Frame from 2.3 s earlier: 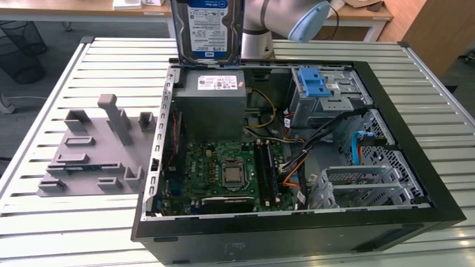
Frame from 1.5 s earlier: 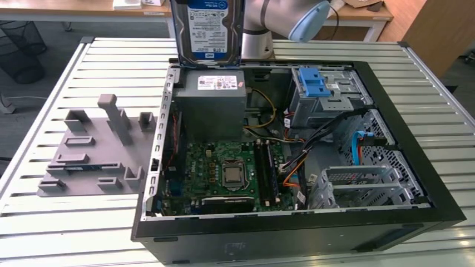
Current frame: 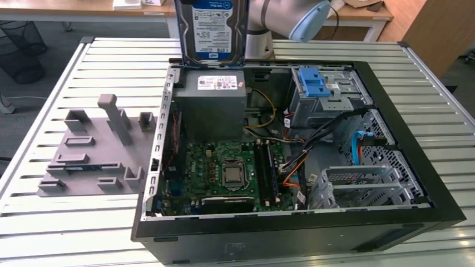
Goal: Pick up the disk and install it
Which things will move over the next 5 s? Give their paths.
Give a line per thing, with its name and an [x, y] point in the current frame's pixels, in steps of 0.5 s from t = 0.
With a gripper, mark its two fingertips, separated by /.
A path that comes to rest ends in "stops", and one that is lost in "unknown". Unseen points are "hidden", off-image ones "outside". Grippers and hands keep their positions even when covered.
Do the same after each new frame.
hard disk in blue caddy: [212, 22] [215, 23] [218, 23] [220, 24] stops
black robot gripper: [187, 4]/[189, 1] [190, 4]/[192, 2] [194, 5]/[195, 2] [195, 6]/[197, 3] stops

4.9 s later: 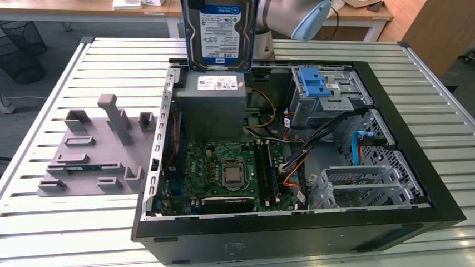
hard disk in blue caddy: [220, 27] [222, 27] [223, 27] [224, 28] [226, 28] [226, 29] [226, 30] [229, 30] [231, 31] [233, 31] [235, 32]
black robot gripper: [196, 9]/[197, 6] [197, 9]/[199, 6] [199, 10]/[200, 7] [200, 10]/[202, 7] [202, 10]/[203, 7] [202, 11]/[203, 8] [202, 12]/[203, 9] [204, 12]/[206, 9] [207, 13]/[208, 10] [209, 14]/[210, 10] [212, 14]/[212, 11]

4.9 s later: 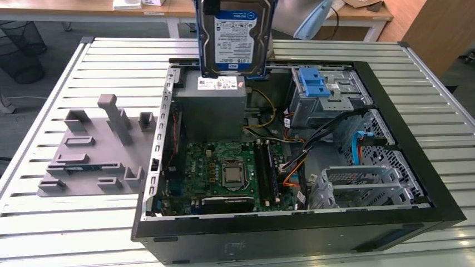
hard disk in blue caddy: [235, 32] [236, 33] [236, 33] [237, 34] [237, 35] [238, 36] [238, 38] [239, 39] [239, 40] stops
black robot gripper: [212, 14]/[212, 10] [212, 15]/[213, 11] [213, 16]/[213, 13] [213, 17]/[214, 14] [214, 18]/[214, 15] [214, 20]/[215, 16] [214, 21]/[215, 18] [214, 23]/[215, 19] [215, 24]/[215, 21] [215, 26]/[215, 22] [215, 28]/[215, 24]

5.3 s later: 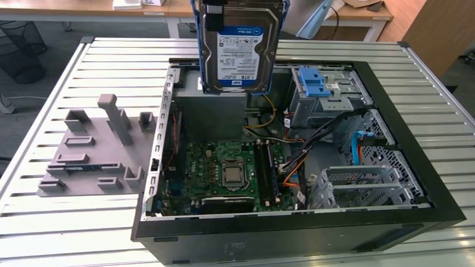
hard disk in blue caddy: [240, 45] [243, 45] [246, 45] [249, 46] [250, 47] [250, 49] stops
black robot gripper: [215, 30]/[215, 25] [218, 30]/[219, 26] [221, 31]/[222, 26] [225, 31]/[226, 27] [226, 33]/[227, 28] [226, 35]/[227, 30] stops

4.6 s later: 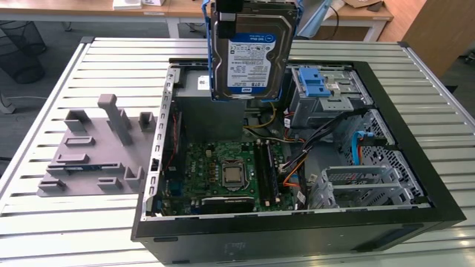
hard disk in blue caddy: [252, 51] [252, 51] [252, 51] [252, 53] [253, 54] [258, 55] [263, 56] [266, 56] stops
black robot gripper: [226, 37]/[227, 33] [226, 37]/[227, 33] [226, 37]/[227, 33] [227, 39]/[227, 34] [228, 41]/[229, 36] [233, 42]/[234, 36] [238, 42]/[238, 37] [242, 43]/[242, 38] stops

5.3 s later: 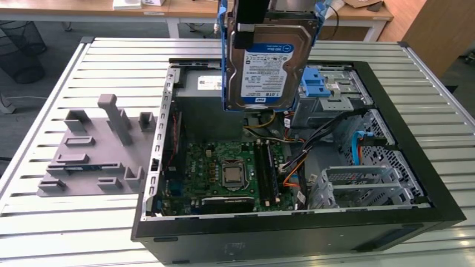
hard disk in blue caddy: [268, 61] [268, 63] [269, 66] [270, 68] [270, 71] [271, 75] [273, 81] [276, 88] [280, 90] [284, 90] [288, 91]
black robot gripper: [243, 47]/[243, 42] [244, 50]/[244, 45] [245, 53]/[245, 47] [245, 55]/[245, 50] [246, 58]/[246, 52] [246, 63]/[246, 56] [247, 69]/[247, 62] [248, 78]/[248, 70] [252, 80]/[252, 72] [257, 80]/[257, 73] [262, 81]/[261, 74]

